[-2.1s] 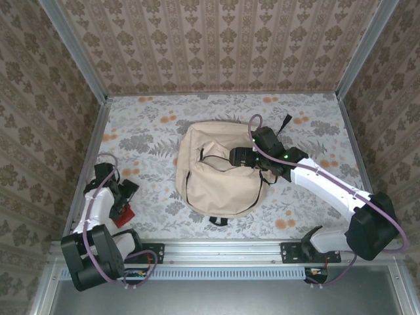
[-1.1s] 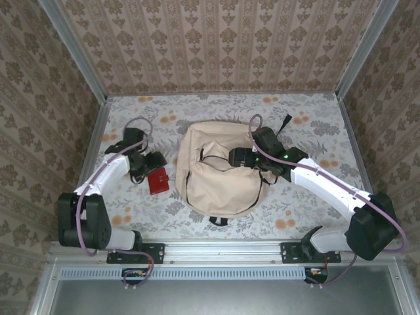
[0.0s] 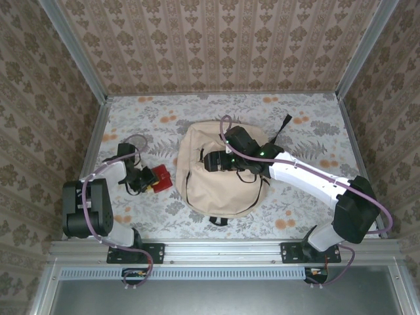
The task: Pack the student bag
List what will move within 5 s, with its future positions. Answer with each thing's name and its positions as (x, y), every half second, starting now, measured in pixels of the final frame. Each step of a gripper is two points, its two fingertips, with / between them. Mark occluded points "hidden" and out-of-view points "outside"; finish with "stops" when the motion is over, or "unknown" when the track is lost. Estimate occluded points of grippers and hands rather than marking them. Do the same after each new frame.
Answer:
red wallet: (160, 179) (158, 173) (175, 148) (204, 136) (209, 135) (213, 143) (219, 167) (221, 176) (228, 169) (240, 159) (249, 155)
beige backpack: (223, 169) (223, 169) (223, 169) (223, 169) (223, 169) (223, 169) (223, 169) (223, 169) (223, 169) (226, 169) (240, 165)
robot's left gripper: (152, 186)/(156, 183) (152, 177)/(152, 177) (169, 146)/(169, 146) (200, 143)/(200, 143) (202, 141)/(202, 141) (199, 143)/(205, 138) (178, 159)/(191, 151) (177, 164)/(190, 156) (186, 168)/(194, 164) (198, 173)/(204, 171) (215, 175)/(221, 173)
robot's right gripper: (208, 163)/(228, 161) (208, 162)/(228, 160) (207, 155)/(224, 158) (209, 146)/(222, 152) (213, 139)/(221, 145) (217, 139)/(218, 140) (227, 166)/(228, 167) (224, 176)/(225, 177) (234, 168)/(235, 169) (244, 161)/(245, 162) (253, 157)/(254, 158)

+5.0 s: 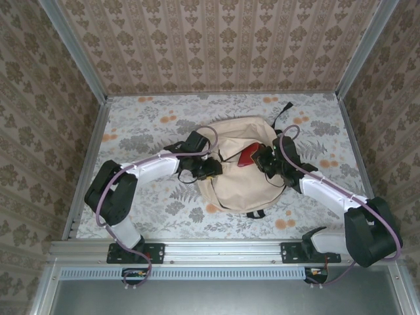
red wallet: (249, 155) (241, 159) (242, 159) (238, 158) (234, 155) (233, 154) (232, 154) (233, 154) (233, 153) (231, 152) (229, 152)
robot's left gripper: (215, 175)/(221, 173) (215, 174)/(221, 172) (212, 171)/(219, 169) (212, 171)/(218, 169) (211, 170)/(217, 168) (210, 168)/(215, 166) (209, 167)/(213, 166) (200, 167)/(204, 166) (200, 168)/(204, 166) (202, 168)/(205, 167) (189, 167)/(194, 164)
robot's right gripper: (253, 157)/(254, 158) (241, 157)/(245, 165) (247, 165)/(253, 172) (242, 165)/(243, 166) (230, 159)/(231, 161) (236, 157)/(238, 159) (235, 153)/(236, 154) (240, 155)/(243, 157) (240, 160)/(242, 161) (235, 156)/(237, 157) (224, 155)/(235, 155)

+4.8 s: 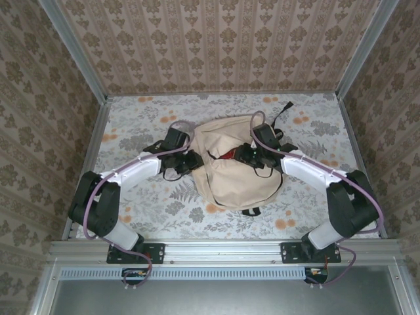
robot's left gripper: (198, 167)/(202, 165) (167, 170)/(175, 161) (154, 179)/(168, 164) (153, 179)/(168, 164) (163, 174)/(175, 162) (198, 158)/(204, 153) (212, 155)/(215, 152) (213, 155)/(213, 155) (208, 156)/(208, 156) (204, 157)/(205, 157) (212, 163)/(219, 157)
robot's right gripper: (235, 156)/(242, 159) (205, 160)/(216, 154) (206, 159)/(213, 154) (213, 155)/(216, 153) (214, 148)/(214, 148) (218, 148)/(218, 148) (219, 149)/(220, 149) (225, 148)/(226, 148) (241, 145)/(241, 145) (247, 145)/(247, 145) (231, 151)/(231, 151)

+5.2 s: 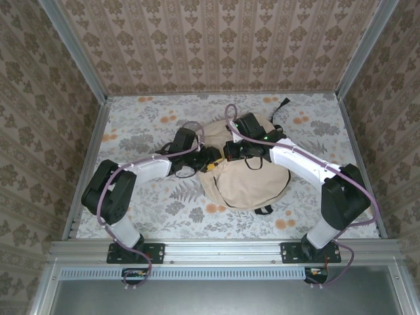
beige backpack: (243, 162) (243, 162) (244, 162) (244, 162) (244, 162) (244, 162) (244, 162) (241, 162) (230, 159) (227, 158) (226, 158)
robot's left gripper: (217, 164)/(222, 158) (219, 163)/(219, 163) (218, 165)/(218, 165) (220, 160)/(225, 158) (224, 156)/(231, 158) (228, 158)/(231, 159) (226, 158)/(226, 158) (223, 157)/(223, 157) (212, 149)/(212, 149) (185, 133)/(202, 134) (120, 151)/(144, 142)
robot's right gripper: (225, 153)/(225, 153) (231, 149)/(232, 149) (247, 144)/(248, 144) (248, 144)/(249, 144) (247, 144)/(248, 144) (248, 144)/(249, 144) (264, 141)/(265, 141) (274, 141)/(275, 141) (265, 141)/(265, 141) (258, 127)/(279, 132) (297, 130)/(321, 139)

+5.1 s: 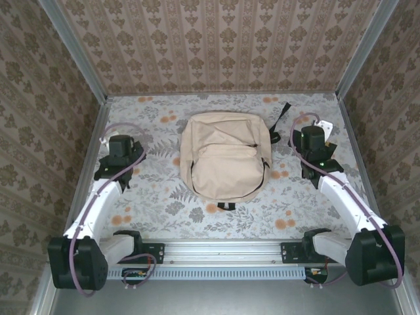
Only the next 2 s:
robot's left gripper: (112, 159)/(135, 148) (108, 166)/(131, 158) (117, 157)/(141, 153) (123, 152)/(146, 150) (123, 150)/(145, 147)
robot's right gripper: (300, 134)/(324, 143) (293, 147)/(317, 153) (285, 147)/(308, 149) stops

